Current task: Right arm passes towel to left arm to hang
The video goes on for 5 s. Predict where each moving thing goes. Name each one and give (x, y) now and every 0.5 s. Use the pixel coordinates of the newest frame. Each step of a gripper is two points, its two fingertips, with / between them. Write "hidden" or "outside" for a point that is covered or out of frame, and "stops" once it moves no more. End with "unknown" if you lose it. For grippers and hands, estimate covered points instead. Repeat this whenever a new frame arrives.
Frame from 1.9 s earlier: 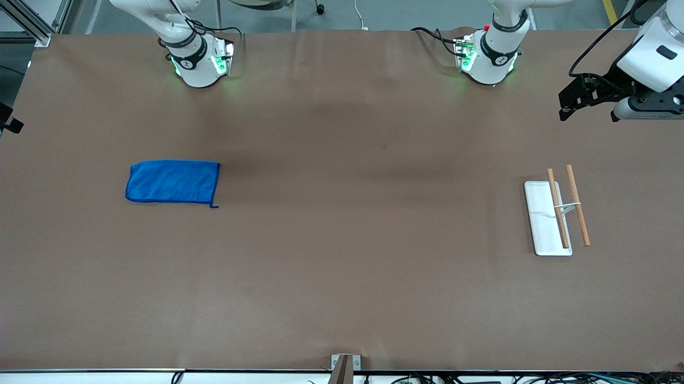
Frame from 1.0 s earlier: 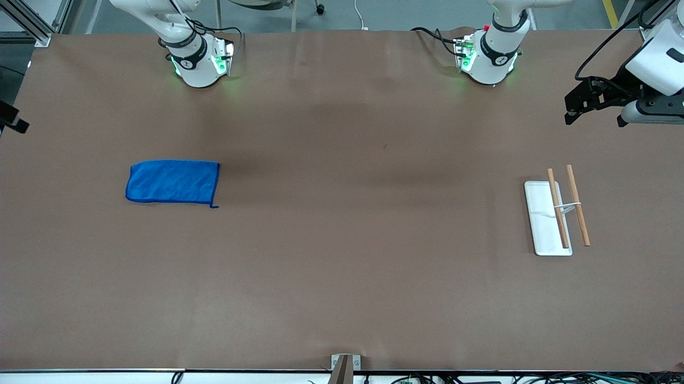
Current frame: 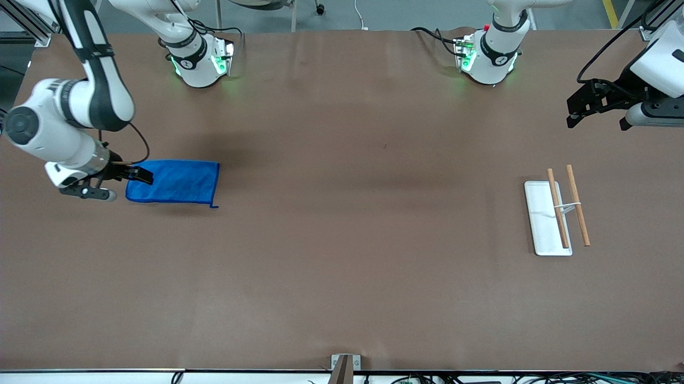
blue towel: (173, 182) (173, 182) (173, 182) (174, 182) (186, 181) (219, 178) (252, 176) (291, 169) (342, 149) (376, 128) (387, 120)
robot's left gripper: (570, 125)/(618, 127) (568, 127)/(616, 130) (568, 127)/(616, 130) (567, 128)/(615, 131) (567, 128)/(615, 131) (566, 130)/(614, 133) (544, 126)/(585, 133) (501, 136)/(527, 146) (487, 139)/(490, 155) (467, 147)/(455, 162) (436, 144)/(416, 153)
robot's right gripper: (121, 178)/(149, 181) (142, 183)/(167, 185) (148, 184)/(170, 185) (155, 185)/(170, 186) (164, 181)/(165, 181) (158, 180)/(160, 180) (204, 181)/(205, 181) (284, 166)/(285, 165) (344, 144)/(345, 144) (378, 125)/(379, 124) (388, 117)/(389, 117)

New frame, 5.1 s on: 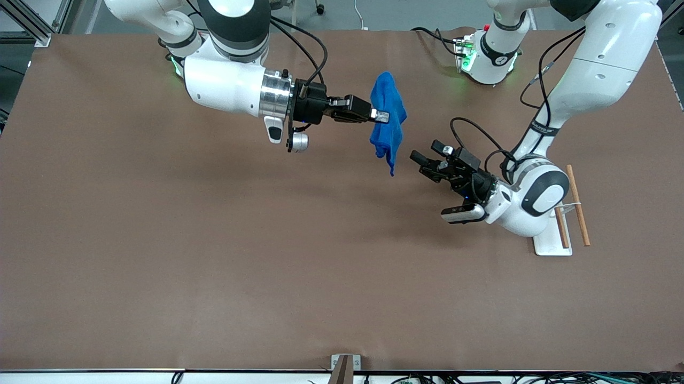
blue towel: (388, 119) (388, 119) (389, 119) (392, 120) (399, 129) (432, 164) (472, 169) (506, 182) (521, 188) (549, 200) (559, 205)
robot's left gripper: (432, 142)/(412, 152) (419, 138)/(398, 147) (410, 135)/(391, 142) (404, 134)/(394, 137) (416, 141)/(416, 141) (463, 138)/(462, 138) (499, 150)/(498, 150) (521, 168)/(521, 168) (550, 176)/(550, 176) (567, 186)/(568, 185) (580, 193)/(580, 193)
robot's right gripper: (388, 118)/(389, 117) (388, 118)/(389, 118) (388, 118)/(389, 118) (388, 118)/(389, 118) (388, 118)/(389, 118) (359, 144)/(369, 141) (279, 186)/(297, 185) (172, 195)/(199, 198) (69, 164)/(101, 172) outside/(30, 128) outside/(26, 131)

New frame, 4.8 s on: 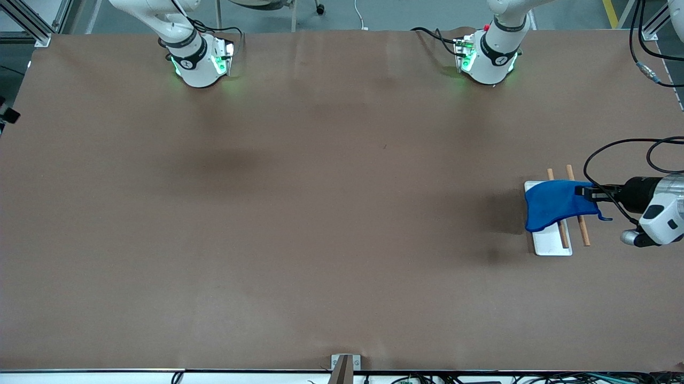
blue towel: (558, 204) (561, 206) (566, 206) (570, 207) (572, 206) (573, 205) (574, 205) (574, 205) (573, 205) (567, 205) (557, 205)
robot's left gripper: (575, 191)/(576, 191) (586, 198)/(587, 198) (599, 198)/(600, 198) (606, 200)/(607, 200) (613, 200)/(613, 200) (612, 200)/(613, 200) (614, 202)/(614, 202) (614, 205)/(614, 205) (612, 207)/(613, 207) (606, 210)/(618, 208) (619, 216)/(644, 212)
robot's right gripper: outside/(16, 119) outside/(25, 133) outside/(16, 128) outside/(18, 134) stops

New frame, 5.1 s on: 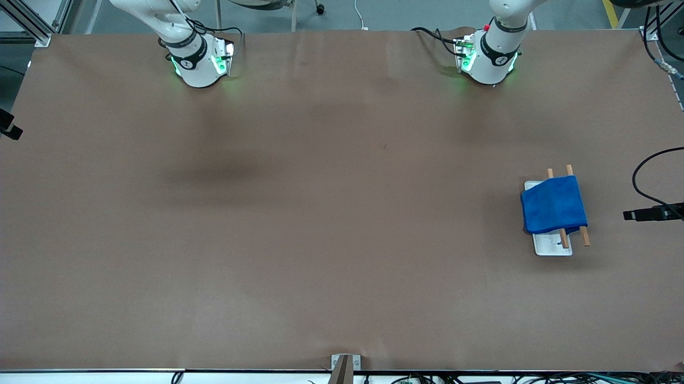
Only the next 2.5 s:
robot's left gripper: (625, 217)/(652, 213) (637, 204)/(673, 198) (643, 172)/outside (626, 137)/(676, 137) (577, 120)/(626, 121) (570, 107)/(618, 108)

